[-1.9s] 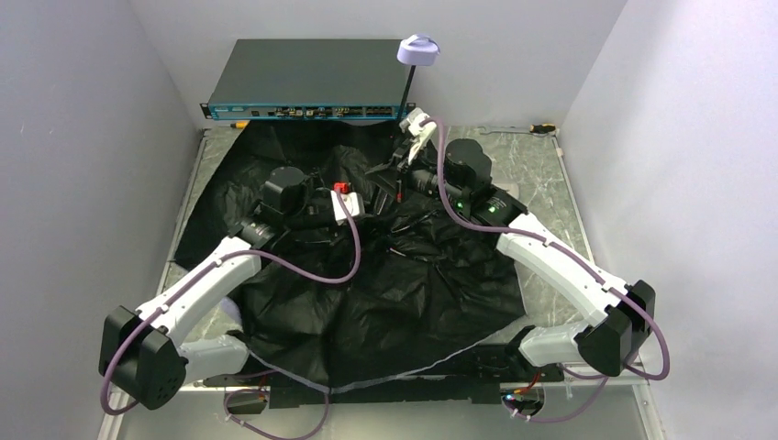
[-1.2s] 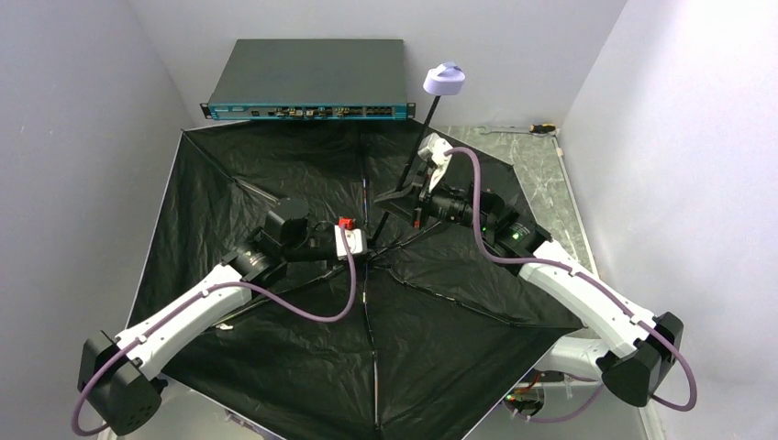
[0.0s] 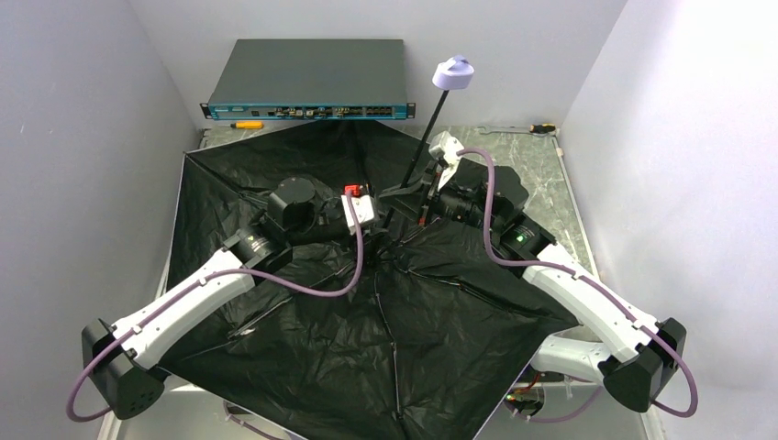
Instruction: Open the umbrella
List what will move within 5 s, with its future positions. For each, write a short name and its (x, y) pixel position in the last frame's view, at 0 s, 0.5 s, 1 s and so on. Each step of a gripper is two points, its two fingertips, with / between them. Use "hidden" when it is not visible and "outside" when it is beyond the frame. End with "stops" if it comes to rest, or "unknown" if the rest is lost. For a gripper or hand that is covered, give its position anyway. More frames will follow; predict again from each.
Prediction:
lilac umbrella with black lining: (367, 265) (366, 265) (369, 265) (364, 262) (360, 260) (363, 262) (363, 262) (361, 261) (362, 260) (379, 253) (393, 252)
robot's left gripper: (384, 216)/(388, 229) (388, 233)/(389, 240) (389, 236)/(391, 243) (384, 233)/(386, 238) (380, 243)/(380, 243) (382, 240)/(382, 240) (381, 243)/(382, 244) (379, 249)/(379, 249) (378, 243)/(378, 243) (391, 226)/(392, 228) (403, 233)/(405, 236)
robot's right gripper: (379, 195)/(380, 193) (379, 199)/(380, 197) (381, 198)/(382, 197) (382, 189)/(383, 187) (384, 161)/(404, 143) (396, 141)/(426, 124) (409, 93)/(427, 86) (414, 80)/(420, 79) (404, 68)/(406, 68) (406, 50)/(408, 49) (403, 54)/(405, 54)

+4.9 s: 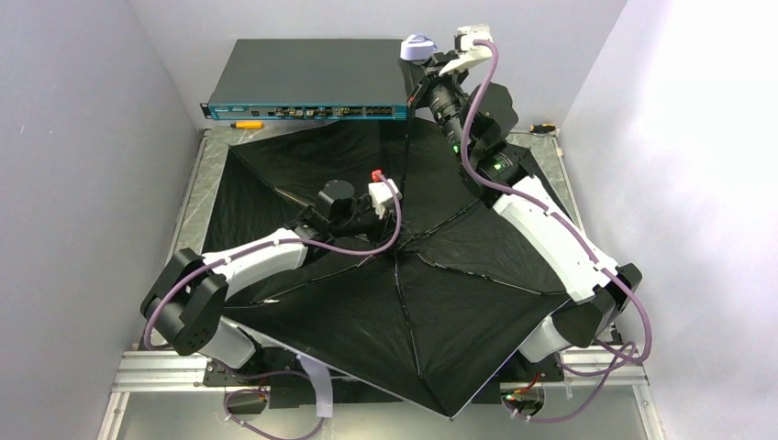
lilac umbrella with black lining: (391, 252) (400, 255) (399, 259) (403, 262) (407, 262) (417, 255) (432, 250) (446, 246) (428, 253) (415, 254) (417, 254)
robot's left gripper: (402, 232)/(404, 235) (407, 242)/(411, 249) (405, 244)/(410, 259) (405, 235)/(410, 248) (412, 246)/(414, 250) (421, 236)/(423, 240) (427, 239)/(429, 243) (437, 246)/(439, 250) (430, 244)/(437, 257) (404, 221)/(418, 252) (417, 195)/(428, 228)
robot's right gripper: (403, 54)/(406, 53) (402, 62)/(405, 62) (417, 87)/(419, 86) (427, 114)/(428, 113) (427, 112)/(429, 111) (427, 77)/(429, 76) (427, 84)/(429, 83) (430, 95)/(432, 94) (436, 104)/(438, 103) (447, 128)/(449, 127) (434, 141)/(436, 139)

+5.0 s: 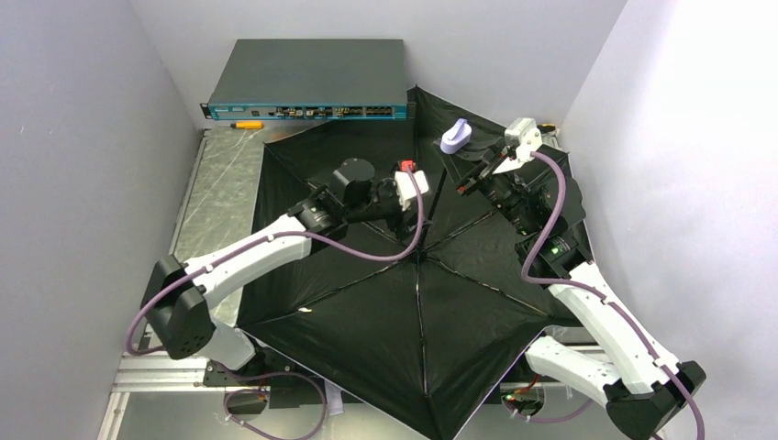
lilac umbrella with black lining: (417, 254) (422, 256) (425, 257) (430, 258) (441, 254) (449, 256) (453, 260) (479, 241) (509, 190) (519, 163) (512, 145)
robot's left gripper: (422, 193)/(432, 224) (441, 197)/(441, 199) (438, 194)/(439, 196) (440, 195)/(441, 197) (388, 168)/(395, 214) (410, 180)/(391, 203) (400, 167)/(393, 172) (400, 159)/(400, 159) (406, 113)/(406, 113) (399, 134)/(399, 134) (403, 132)/(403, 132)
robot's right gripper: (433, 142)/(435, 140) (425, 177)/(455, 152) (436, 234)/(460, 212) (421, 236)/(428, 226) (422, 224)/(422, 223) (423, 229)/(424, 228) (424, 239)/(424, 238) (412, 198)/(432, 165) (424, 129)/(451, 88) (423, 133)/(442, 66) (377, 159)/(394, 83)

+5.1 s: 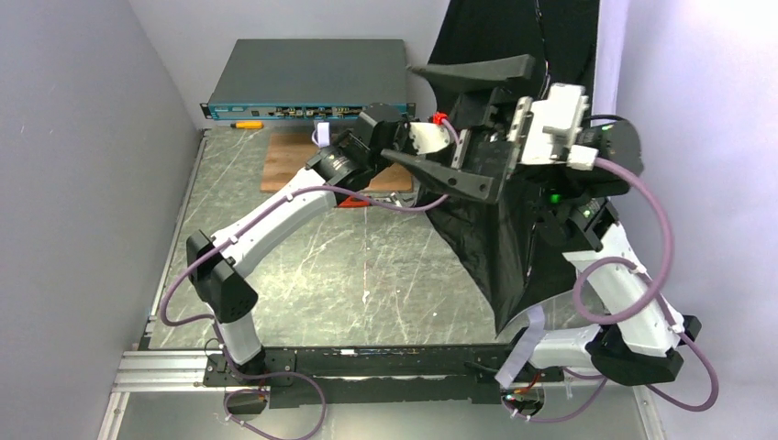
lilac umbrella with black lining: (508, 140) (509, 114) (532, 113) (571, 150) (581, 171) (583, 176) (583, 176) (581, 174) (574, 148) (558, 136) (504, 151)
robot's left gripper: (401, 131)/(401, 131) (414, 123)/(414, 123) (425, 135)/(425, 135) (419, 111)/(419, 111) (406, 154)/(407, 155) (388, 123)/(405, 151) (328, 139)/(353, 174) (303, 160)/(330, 191) (289, 150)/(321, 181) (281, 153)/(314, 180) (269, 177)/(302, 202)
robot's right gripper: (386, 148)/(409, 67) (415, 145)/(435, 76) (396, 263)/(399, 215) (386, 198)/(404, 123) (433, 168)/(471, 135) (453, 167)/(491, 129) (451, 183)/(485, 148) (481, 154)/(501, 137) (438, 139)/(438, 136) (472, 134)/(471, 131) (413, 206)/(400, 175)

